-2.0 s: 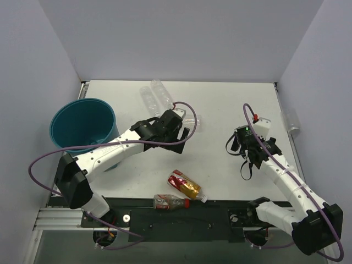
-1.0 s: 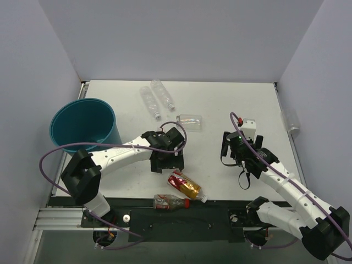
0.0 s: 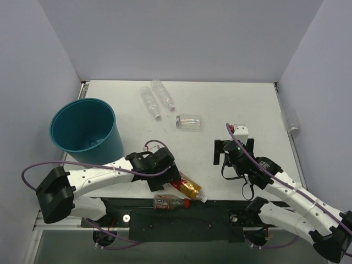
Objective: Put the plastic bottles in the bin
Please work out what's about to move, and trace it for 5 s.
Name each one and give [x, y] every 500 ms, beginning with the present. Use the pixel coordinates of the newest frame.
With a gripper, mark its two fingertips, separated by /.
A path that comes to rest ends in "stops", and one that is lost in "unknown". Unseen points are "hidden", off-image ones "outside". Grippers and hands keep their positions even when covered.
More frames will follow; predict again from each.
amber bottle with red label: [187, 186] [192, 183] [191, 177] [164, 117] [77, 104] [73, 115] [86, 132] [95, 143] stops
clear bottle with red cap: [171, 202] [171, 202] [171, 202] [171, 202] [171, 202] [171, 202] [171, 202] [171, 202] [171, 202] [172, 201] [168, 186]
robot's left gripper: [163, 188]/[180, 180] [179, 184]/[195, 174] [185, 175]/[194, 171] [154, 112]/[167, 107] [59, 109]/[75, 99] [54, 107]/[76, 94] [105, 123]/[128, 125] [156, 173]/[166, 191] [158, 189]/[165, 208] [157, 195]/[164, 213] [162, 188]/[166, 196]
robot's right gripper: [217, 154]/[239, 153] [222, 155]/[244, 155] [221, 155]/[244, 156] [224, 156]/[246, 157] [226, 157]/[248, 159] [226, 158]/[248, 161] stops

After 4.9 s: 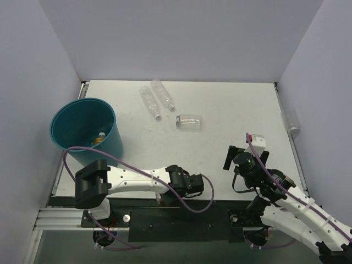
clear bottle with red cap: [173, 197] [141, 119] [66, 102] hidden hidden hidden hidden hidden hidden hidden hidden
robot's left gripper: [161, 194]/[163, 200] [145, 126]/[157, 129] [71, 118]/[83, 110] [72, 127]/[92, 116] [151, 108]/[170, 114] [177, 117]/[187, 131] [185, 116]/[191, 130] [185, 116]/[191, 130] [184, 120]/[190, 132] [165, 94]/[179, 106] [85, 104]/[105, 100]
robot's right gripper: [228, 158]/[250, 162] [234, 156]/[256, 161] [233, 156]/[255, 161] [233, 157]/[255, 161] [234, 156]/[256, 162] [237, 158]/[259, 164] [238, 159]/[260, 164] [237, 159]/[259, 164] [236, 159]/[259, 164] [234, 157]/[256, 162] [228, 157]/[250, 161]

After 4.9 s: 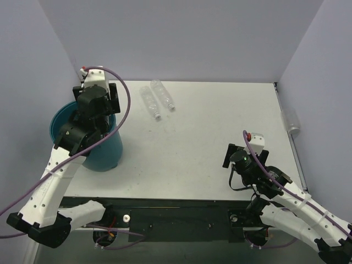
clear water bottle: [150, 102] [150, 102] [150, 102] [150, 102] [150, 102] [152, 101] [140, 78] [113, 71] [80, 107] [77, 135] [77, 135]
robot's left gripper: [90, 99]/[111, 97] [75, 112]/[97, 106] [128, 81]/[150, 79] [150, 99]/[166, 97] [150, 111]/[162, 107] [149, 115]/[156, 113] [144, 106]/[151, 104] [109, 96]/[120, 93] [76, 127]/[95, 119] [113, 103]/[134, 102] [158, 98]/[173, 105]

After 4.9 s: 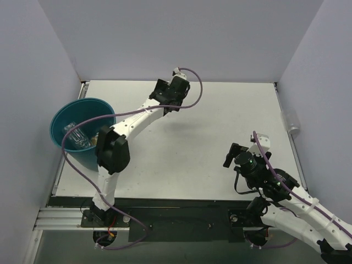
clear water bottle: hidden [168, 95] [170, 96] [172, 97] [159, 92] [94, 75] hidden [87, 141] stops
robot's left gripper: [155, 97]/[170, 104] [152, 96]/[166, 102] [156, 104]/[169, 109] [158, 105]/[168, 108] [165, 97]/[178, 101] [89, 102]/[106, 99] [83, 120]/[103, 116] [98, 114]/[120, 113] [145, 122]/[165, 129] [154, 127]/[172, 135] [154, 130]/[172, 139]
robot's right gripper: [228, 156]/[249, 161] [232, 156]/[253, 162] [230, 157]/[252, 162] [228, 158]/[250, 163] [225, 157]/[247, 162] [221, 156]/[243, 160] [219, 156]/[241, 159] [232, 144]/[255, 150] [270, 127]/[287, 143] [275, 103]/[292, 118] [285, 109]/[304, 115]

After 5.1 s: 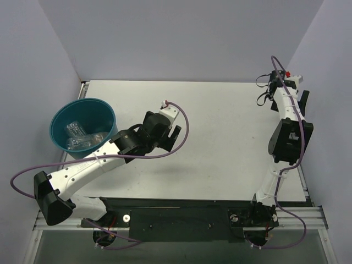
wide clear plastic jar: hidden hidden hidden hidden hidden [250, 117] [204, 138] [193, 138] [183, 136] [174, 133] [161, 125]
robot's left gripper: [154, 130]/[171, 139] [157, 132]/[174, 142] [160, 126]/[177, 136] [160, 127]/[177, 137] [160, 127]/[176, 137] [145, 117]/[163, 125] [141, 126]/[159, 131] [151, 132]/[168, 137] [165, 131]/[182, 134] [167, 131]/[182, 134] [163, 127]/[177, 130]
robot's right gripper: [286, 113]/[305, 116] [281, 120]/[299, 119] [284, 121]/[302, 122] [283, 123]/[300, 124] [279, 119]/[293, 120] [245, 115]/[259, 119] [202, 135]/[212, 143] [194, 132]/[206, 142] [209, 128]/[224, 139] [227, 135]/[243, 146] [226, 135]/[243, 146]

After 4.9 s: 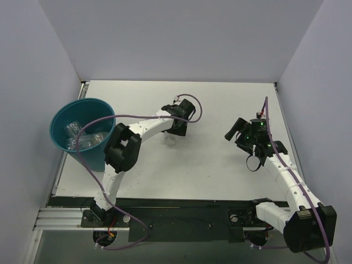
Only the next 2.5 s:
wide clear plastic jar: [172, 132] [98, 88] [91, 114] [96, 124] stops
robot's left gripper: [164, 131]/[178, 134] [88, 82]/[108, 76] [78, 116]/[96, 108] [76, 114]/[96, 104] [130, 105]/[150, 105] [161, 114]/[178, 118]
robot's right gripper: [227, 136]/[243, 146] [223, 134]/[240, 143] [223, 135]/[240, 144] [228, 134]/[247, 142] [252, 132]/[273, 143] [255, 137]/[276, 149]

